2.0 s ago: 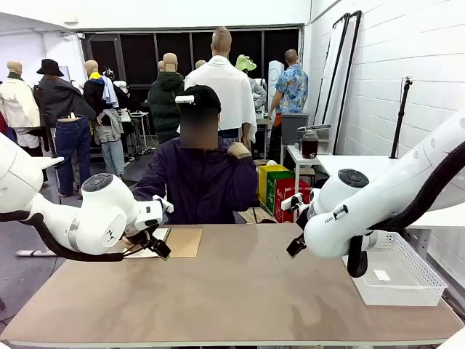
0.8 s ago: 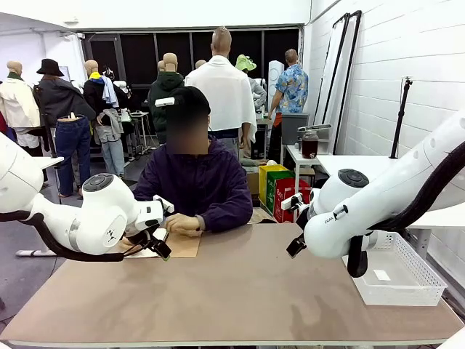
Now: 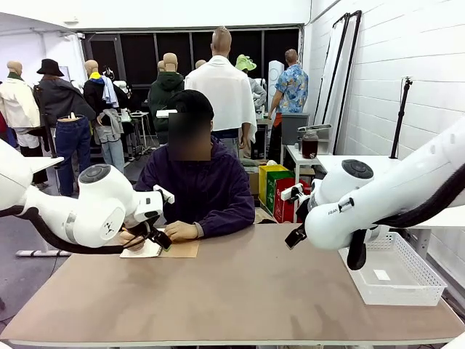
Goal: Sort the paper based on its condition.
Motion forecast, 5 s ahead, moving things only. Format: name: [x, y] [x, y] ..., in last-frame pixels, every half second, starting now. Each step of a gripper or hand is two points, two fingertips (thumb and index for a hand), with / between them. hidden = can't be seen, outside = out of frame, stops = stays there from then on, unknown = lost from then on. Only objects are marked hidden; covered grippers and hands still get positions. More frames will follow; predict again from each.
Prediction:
orange pencil: [128, 232] [129, 220] [137, 234] [138, 235] [138, 235] [136, 233] [133, 233] [135, 235] [134, 235] stops
left gripper: [168, 250]/[166, 249] [172, 226]/[169, 225] [165, 212]/[162, 212] stops
right gripper: [288, 246]/[290, 248] [288, 225]/[290, 227] [285, 210]/[287, 212] stops
hand on the left: [142, 238]/[140, 244] [142, 226]/[142, 232] [148, 243]/[147, 249] [149, 244]/[150, 250] [149, 244]/[150, 250] [147, 243]/[147, 249] [144, 242]/[144, 248] [146, 244]/[147, 250] [145, 244]/[146, 250] [145, 244]/[145, 250] [142, 244]/[142, 251]
hand on the right: [167, 229]/[161, 239] [164, 233]/[158, 244] [165, 230]/[156, 249] stops

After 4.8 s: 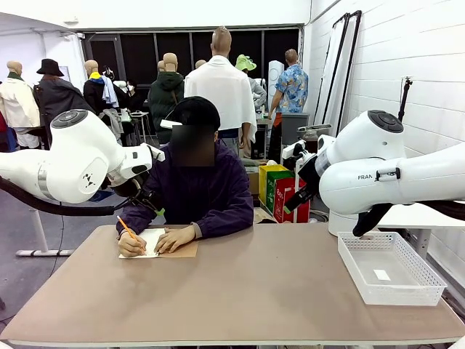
orange pencil: [132, 236] [130, 235] [128, 235] [126, 235] [119, 234] [119, 236] [117, 235] [116, 235] [109, 228] [136, 229] [186, 236]
hand on the left: [142, 244]/[142, 251] [142, 244]/[141, 251] [140, 244]/[139, 250] [137, 244]/[136, 250] [128, 242]/[127, 249] [132, 246]/[129, 251] [127, 245]/[124, 250] [125, 245]/[121, 249] [116, 237]/[112, 242] [122, 236]/[117, 243] [140, 243]/[135, 250]
hand on the right: [165, 230]/[155, 251] [165, 230]/[155, 251] [165, 230]/[155, 251] [165, 230]/[155, 251] [165, 230]/[155, 251] [165, 230]/[155, 251] [165, 230]/[155, 251] [165, 230]/[155, 251] [165, 230]/[155, 251] [178, 232]/[172, 248] [201, 235]/[201, 243]

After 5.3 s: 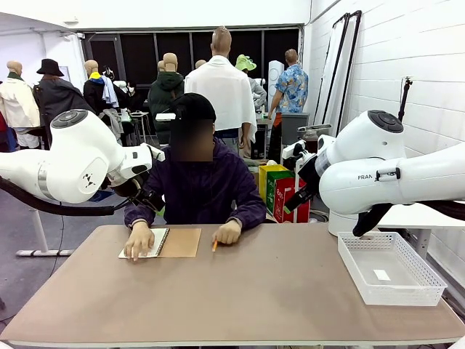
white notebook paper sheet: [144, 243] [144, 242] [144, 242] [146, 238] [152, 232] [159, 225] [165, 219] [170, 211] [174, 207] [179, 207] [182, 208]
hand on the left: [150, 246]/[145, 255] [153, 247]/[147, 256] [155, 248]/[148, 257] [155, 246]/[149, 254] [165, 238]/[163, 245] [175, 229]/[175, 235] [182, 220]/[183, 227] [186, 206]/[188, 212] [187, 197]/[190, 203] [182, 196]/[186, 201] [176, 195]/[180, 194]
hand on the right: [214, 237]/[218, 241] [196, 237]/[197, 244] [177, 236]/[176, 247] [171, 238]/[168, 252] [173, 239]/[168, 252] [174, 239]/[168, 252] [174, 239]/[168, 252] [174, 239]/[168, 252] [178, 234]/[173, 245] [190, 221]/[186, 227] [198, 213]/[194, 216]

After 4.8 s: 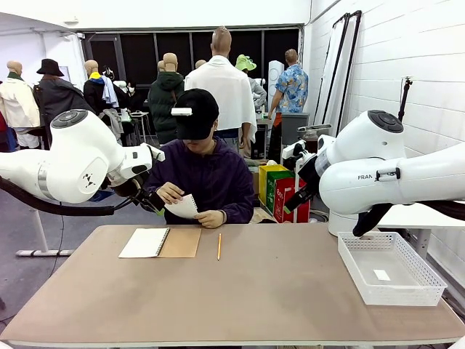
white notebook paper sheet: [182, 207] [183, 210] [184, 210] [186, 201] [200, 199] [230, 205] [251, 209] [253, 211] [255, 212] stops
right gripper: [285, 210]/[287, 212] [285, 210]/[287, 212] [285, 210]/[287, 212] [285, 210]/[287, 212] [285, 210]/[287, 212] [285, 210]/[287, 212] [285, 208]/[287, 210] [285, 204]/[287, 205] [283, 198]/[285, 200] [281, 195]/[285, 199] [280, 195]/[289, 206]
hand on the left: [179, 196]/[183, 199] [174, 196]/[179, 196] [172, 202]/[181, 206] [173, 197]/[182, 204] [172, 203]/[176, 210] [173, 212]/[174, 219] [178, 212]/[176, 219] [179, 214]/[177, 220] [180, 215]/[178, 221] stops
hand on the right: [198, 213]/[194, 217] [198, 211]/[194, 215] [198, 209]/[195, 213] [199, 206]/[194, 210] [214, 206]/[208, 211] [237, 207]/[233, 214] [252, 206]/[248, 216] [253, 208]/[248, 219] [254, 210]/[249, 220] stops

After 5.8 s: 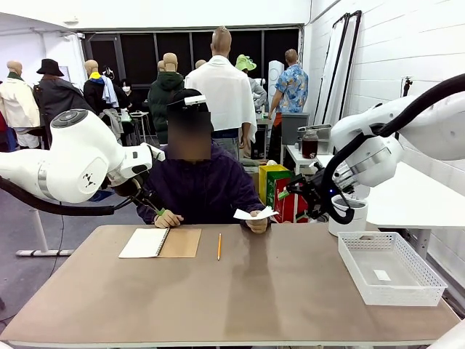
white notebook paper sheet: [256, 214] [256, 214] [256, 214] [257, 214] [258, 214] [255, 215] [255, 216] [274, 215] [319, 229] [345, 238] [350, 236]
orange pencil: [219, 246] [219, 246] [219, 246] [219, 246] [219, 246] [219, 246] [219, 246] [217, 244] [196, 231] [140, 224] [136, 231]
right gripper: [279, 197]/[296, 217] [273, 195]/[284, 222] [269, 195]/[280, 223] [269, 198]/[278, 222] [268, 204]/[274, 218] [266, 207]/[269, 214] [266, 207]/[267, 209] [281, 202]/[283, 204] [327, 217]/[329, 219] [345, 228]/[347, 230] [355, 227]/[357, 229]
hand on the left: [182, 217]/[179, 224] [182, 218]/[179, 224] [182, 218]/[179, 224] [182, 218]/[179, 224] [182, 218]/[179, 224] [182, 218]/[179, 224] [182, 218]/[179, 225] [182, 217]/[179, 224] [175, 215]/[171, 221] [148, 224]/[145, 234] [147, 237]/[145, 245]
hand on the right: [254, 212]/[248, 222] [254, 212]/[248, 222] [254, 212]/[248, 222] [254, 212]/[248, 222] [254, 212]/[248, 222] [252, 211]/[247, 223] [247, 214]/[240, 226] [227, 228]/[218, 233] [198, 221]/[202, 230] [167, 219]/[167, 231] [165, 230]/[160, 242]

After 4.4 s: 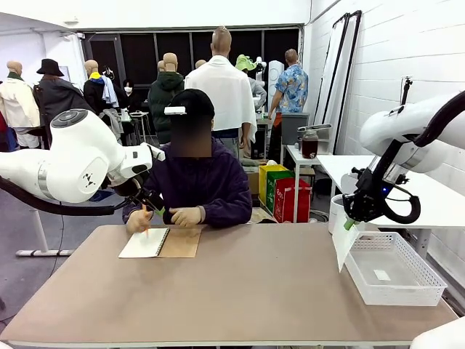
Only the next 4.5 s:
white notebook paper sheet: [347, 238] [349, 237] [358, 235] [366, 238] [368, 243] [366, 254] [368, 265] [373, 268] [379, 269] [381, 268]
orange pencil: [145, 220] [136, 231] [137, 234] [137, 235] [135, 234] [132, 233] stops
right gripper: [345, 227]/[347, 229] [352, 227]/[354, 230] [365, 226]/[367, 228] [374, 229]/[376, 231] [375, 233]/[377, 236] [370, 248]/[372, 250] [371, 262]/[373, 263] [368, 264]/[383, 269] [365, 261]/[394, 267] [365, 259]/[397, 265]
hand on the left: [150, 215]/[147, 225] [146, 236]/[144, 245] [148, 240]/[147, 249] [148, 242]/[148, 250] [147, 241]/[145, 249] [144, 240]/[142, 248] [143, 241]/[141, 249] [142, 241]/[140, 249] stops
hand on the right: [169, 210]/[171, 221] [165, 230]/[160, 242] [164, 232]/[157, 244] stops

